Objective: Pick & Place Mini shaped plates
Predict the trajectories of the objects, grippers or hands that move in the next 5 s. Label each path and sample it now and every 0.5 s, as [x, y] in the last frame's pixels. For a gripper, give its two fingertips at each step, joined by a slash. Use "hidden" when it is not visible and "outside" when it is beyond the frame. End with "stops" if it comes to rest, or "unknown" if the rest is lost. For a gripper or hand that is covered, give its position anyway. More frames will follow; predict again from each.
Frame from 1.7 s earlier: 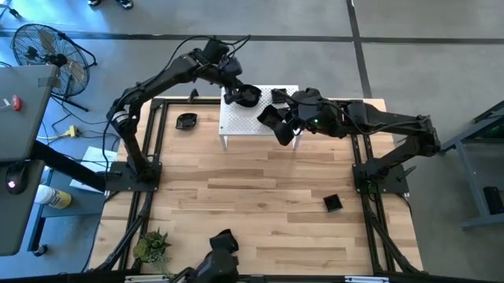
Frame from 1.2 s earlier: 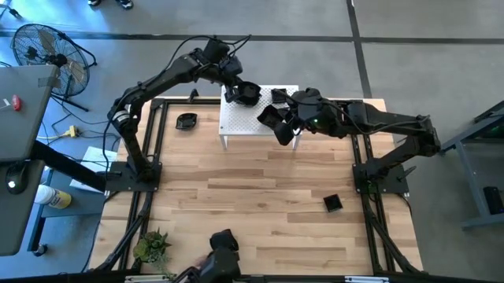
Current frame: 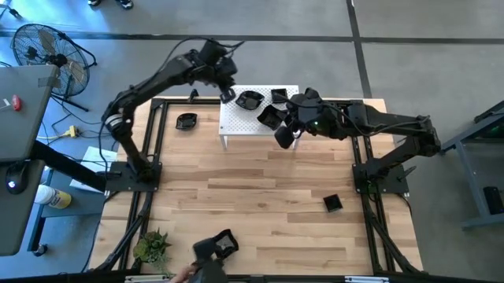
black leaf-shaped mini plate: [187, 121] [187, 121] [187, 121] [187, 121] [187, 121] [186, 121] [185, 121] [184, 121] [183, 95] [213, 77] [238, 86]
robot's left gripper: [234, 80]/[235, 84] [223, 97]/[223, 97] [201, 121]/[201, 121] [192, 123]/[196, 126] [189, 126]/[194, 130] [191, 126]/[193, 128] [190, 127]/[192, 129] [187, 128]/[187, 128] [188, 103]/[188, 103] [216, 87]/[216, 87] [240, 97]/[240, 97]
robot's right gripper: [278, 114]/[278, 114] [271, 119]/[271, 119] [291, 113]/[291, 113] [293, 111]/[293, 111] stops

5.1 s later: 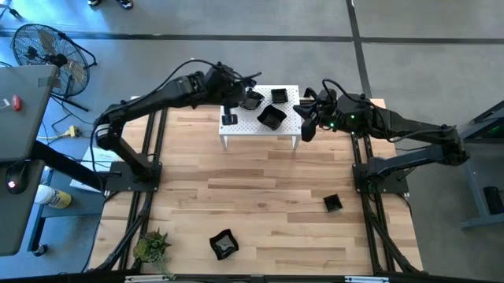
black leaf-shaped mini plate: [243, 87] [245, 91] [248, 95] [249, 97] stops
robot's left gripper: [243, 97]/[243, 97] [248, 102]/[248, 102] [249, 105]/[249, 105] [250, 99]/[250, 105] [249, 106]/[249, 106] [241, 105]/[241, 105] [221, 121]/[221, 121] [220, 129]/[220, 129] stops
robot's right gripper: [293, 108]/[293, 108] [292, 110]/[292, 110] [292, 110]/[292, 110] [292, 110]/[292, 110] [292, 110]/[292, 110] [290, 125]/[290, 125] [307, 156]/[307, 156] [322, 180]/[321, 177] [332, 199]/[330, 193] [329, 200]/[328, 196] [327, 199]/[326, 199]

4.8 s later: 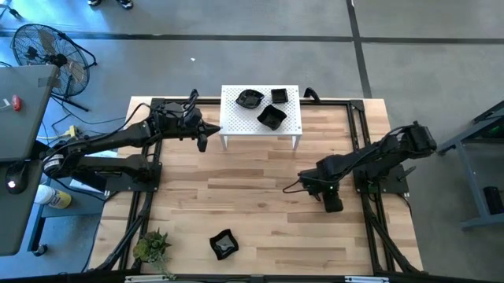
black square mini plate: [333, 203] [324, 206] [311, 193] [288, 123] [280, 87] [279, 89] [279, 90] [279, 93] stops
robot's left gripper: [220, 128]/[220, 128] [220, 129]/[220, 129] [220, 128]/[220, 128] [220, 128]/[220, 128] [221, 130]/[221, 130] [221, 130]/[221, 130] [221, 130]/[221, 130] [221, 130]/[221, 130] [221, 130]/[221, 130] [222, 144]/[222, 144] [220, 169]/[220, 169]
robot's right gripper: [329, 200]/[328, 197] [325, 200]/[325, 200] [312, 198]/[312, 198] [294, 115]/[294, 115] [286, 82]/[287, 82] [289, 87]/[289, 87] [284, 88]/[285, 88] [285, 88]/[285, 88] [283, 87]/[286, 88] [279, 100]/[279, 100] [295, 116]/[295, 116]

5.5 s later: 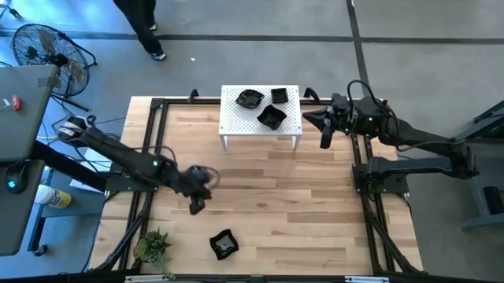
black flared square dish: [224, 244] [224, 244] [224, 244] [221, 246] [231, 213] [258, 187] [265, 184] stops
robot's left gripper: [211, 193]/[212, 197] [216, 221]/[217, 226] [220, 232]/[222, 236] [219, 235]/[219, 236] [224, 207]/[224, 207] [252, 177]/[252, 177] [259, 176]/[259, 177] [259, 177]/[262, 179] [254, 170]/[254, 170] [235, 165]/[235, 165] [234, 166]/[234, 166]
robot's right gripper: [302, 115]/[302, 115] [300, 122]/[300, 122] [300, 125]/[300, 124] [301, 125]/[301, 125] [301, 125]/[301, 124] [301, 126]/[301, 126] [301, 126]/[301, 126] [301, 126]/[301, 126] [301, 127]/[301, 127] [292, 142]/[292, 142] [298, 154]/[298, 153]

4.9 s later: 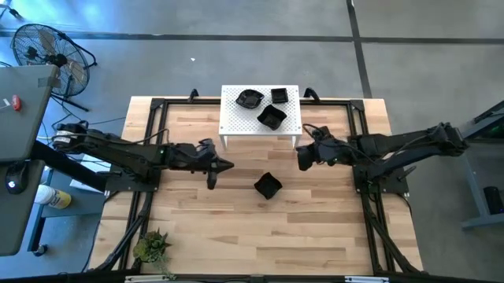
black flared square dish: [268, 186] [268, 186] [268, 186] [263, 182] [267, 139] [270, 121] stops
robot's left gripper: [234, 165]/[234, 166] [225, 160]/[225, 160] [223, 160]/[223, 160] [223, 160]/[223, 160] [222, 157]/[222, 157] [222, 157]/[222, 157] [222, 157]/[222, 157] [222, 157]/[222, 157] [219, 150]/[219, 150] [216, 136]/[216, 136] [216, 137]/[216, 137]
robot's right gripper: [295, 150]/[295, 149] [290, 173]/[294, 171] [277, 186]/[280, 185] [274, 185]/[274, 185] [276, 142]/[276, 142] [282, 109]/[283, 109] [281, 108]/[281, 108] [283, 105]/[285, 103] [271, 122]/[271, 122] [302, 135]/[302, 135] [312, 142]/[312, 141]

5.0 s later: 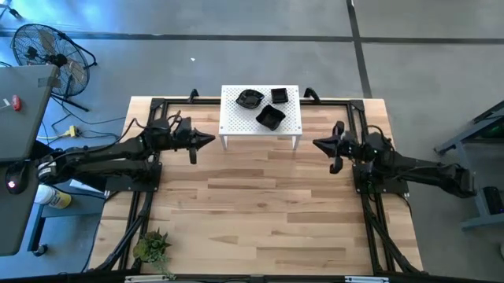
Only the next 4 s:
robot's left gripper: [216, 137]/[216, 137] [206, 137]/[206, 137] [201, 142]/[201, 142] stops
robot's right gripper: [312, 142]/[312, 141] [317, 146]/[317, 145] [319, 144]/[319, 144] [321, 136]/[321, 136] stops

